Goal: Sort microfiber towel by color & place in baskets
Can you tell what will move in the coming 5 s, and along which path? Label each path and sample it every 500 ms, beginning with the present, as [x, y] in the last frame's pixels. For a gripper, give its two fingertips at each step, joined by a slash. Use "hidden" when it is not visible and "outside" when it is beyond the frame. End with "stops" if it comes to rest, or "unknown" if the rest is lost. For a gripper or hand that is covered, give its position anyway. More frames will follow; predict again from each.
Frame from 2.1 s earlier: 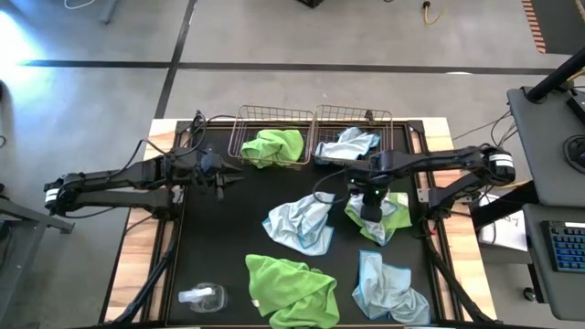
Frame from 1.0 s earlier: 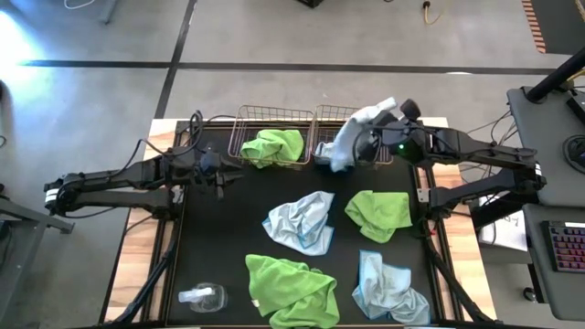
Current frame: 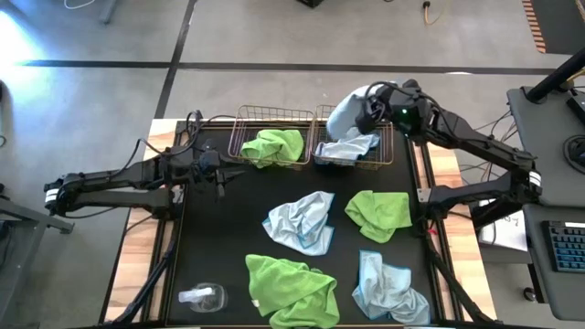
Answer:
light blue towel: [353, 110] [351, 128] [350, 136] stops
green towel: [379, 214] [379, 214] [379, 214] [379, 214] [379, 214] [379, 214] [379, 214] [380, 214] [381, 215] [378, 214] [361, 207]
robot's right gripper: [371, 94]/[371, 93] [365, 97]/[369, 94] [369, 121]/[376, 115] [372, 171]/[376, 166] [379, 192]/[383, 188] [379, 202]/[382, 197] [377, 206]/[381, 201] [376, 209]/[380, 205] [377, 211]/[381, 207] [377, 210]/[377, 210] [362, 201]/[362, 201]

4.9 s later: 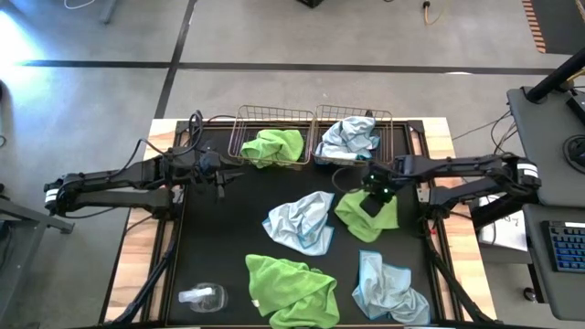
green towel: [367, 213] [336, 184] [317, 166] [291, 158] [284, 157] [284, 160] [285, 164] [288, 165] [288, 166] [288, 168] [276, 169]
robot's left gripper: [243, 167]/[244, 174] [243, 167]/[244, 174] [249, 166]/[250, 173] [260, 164]/[261, 171] [261, 164]/[262, 170] [262, 163]/[263, 170] [264, 162]/[265, 169] [274, 163]/[275, 168] stops
robot's right gripper: [367, 205]/[367, 205] [347, 177]/[347, 177] [330, 160]/[330, 160] [304, 151]/[304, 151] [297, 148]/[297, 148] [294, 154]/[294, 154] [293, 154]/[293, 154] [292, 154]/[292, 154] [293, 155]/[293, 155] [293, 158]/[294, 150] [300, 145]/[304, 132]

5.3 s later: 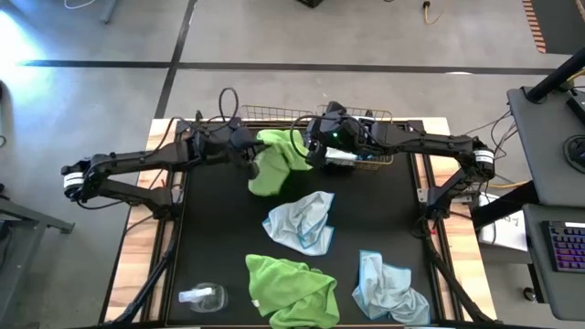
green towel: [270, 170] [267, 141] [272, 126] [278, 131] [282, 136] [285, 140] stops
robot's left gripper: [270, 145]/[270, 145] [262, 112]/[262, 112] [267, 97]/[267, 97] [276, 108]/[276, 108] [270, 117]/[272, 120] [258, 127]/[261, 133] [273, 159]/[273, 166] [276, 182]/[276, 189] [273, 193]/[273, 201] [270, 204]/[271, 210] [271, 206]/[271, 213]
robot's right gripper: [306, 135]/[311, 123] [307, 137]/[312, 124] [307, 137]/[313, 124] [309, 138]/[314, 126] [311, 140]/[315, 128] [313, 143]/[317, 131] [315, 170]/[317, 158] [323, 189]/[325, 178] [322, 200]/[324, 189] [320, 209]/[321, 198] [319, 216]/[320, 205]

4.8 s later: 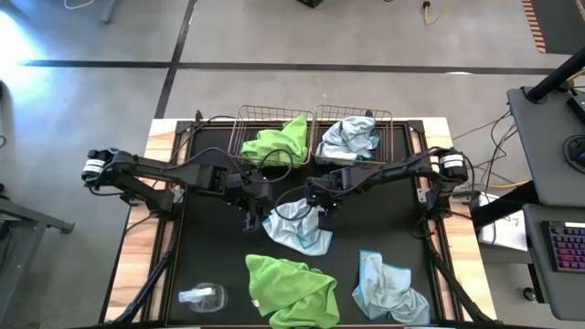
light blue towel: [301, 224] [299, 226] [299, 226] [299, 226] [298, 215] [305, 176] [328, 146] [351, 116] [346, 130] [345, 140] [346, 140]
robot's left gripper: [271, 206]/[271, 213] [271, 206]/[271, 213] [269, 205]/[269, 212] [267, 203]/[267, 210] [267, 203]/[267, 210] [266, 199]/[266, 206] [266, 195]/[266, 203] [266, 194]/[266, 201] stops
robot's right gripper: [319, 215]/[320, 204] [318, 216]/[319, 205] [319, 216]/[319, 207] [319, 212]/[319, 211] [311, 200]/[311, 199] [315, 168]/[315, 167] [350, 115]/[351, 114] [367, 108]/[367, 107] [359, 122]/[360, 122] [363, 136]/[369, 129] [360, 188]/[364, 182]

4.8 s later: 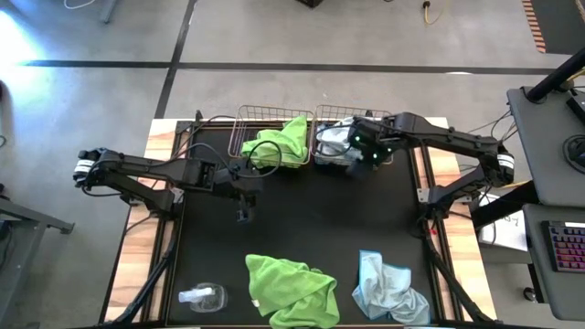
large light blue towel: [388, 292] [388, 292] [388, 292] [388, 292] [388, 292] [388, 292] [388, 292] [388, 292] [370, 267] [338, 207] [353, 153]
robot's right gripper: [357, 169]/[363, 163] [367, 210]/[371, 204] [378, 248]/[382, 241] [379, 275]/[382, 268] [377, 278]/[379, 272] [373, 280]/[376, 274] [373, 280]/[374, 275] [373, 277]/[373, 277] [353, 256]/[353, 256] [340, 189]/[340, 189] [373, 114]/[373, 114]

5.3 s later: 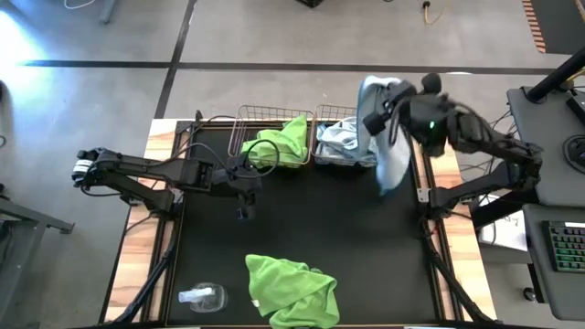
large light blue towel: [384, 133] [371, 107] [360, 104] [350, 119] [351, 127] [351, 133] stops
robot's left gripper: [263, 186]/[264, 193] [263, 182]/[264, 190] [263, 181]/[264, 189] [262, 181]/[264, 188] [262, 181]/[264, 188] [262, 181]/[264, 188] [262, 181]/[264, 188] [264, 184]/[264, 192] [273, 208]/[272, 215] [282, 238]/[281, 245] [274, 275]/[273, 282]
robot's right gripper: [383, 85]/[383, 85] [385, 52]/[385, 52] [363, 56]/[363, 56] [355, 76]/[356, 74] [361, 113]/[365, 108] [372, 115]/[377, 110] [351, 149]/[353, 144] [337, 191]/[337, 186] [335, 216]/[335, 211] [337, 225]/[337, 219] [343, 241]/[342, 236]

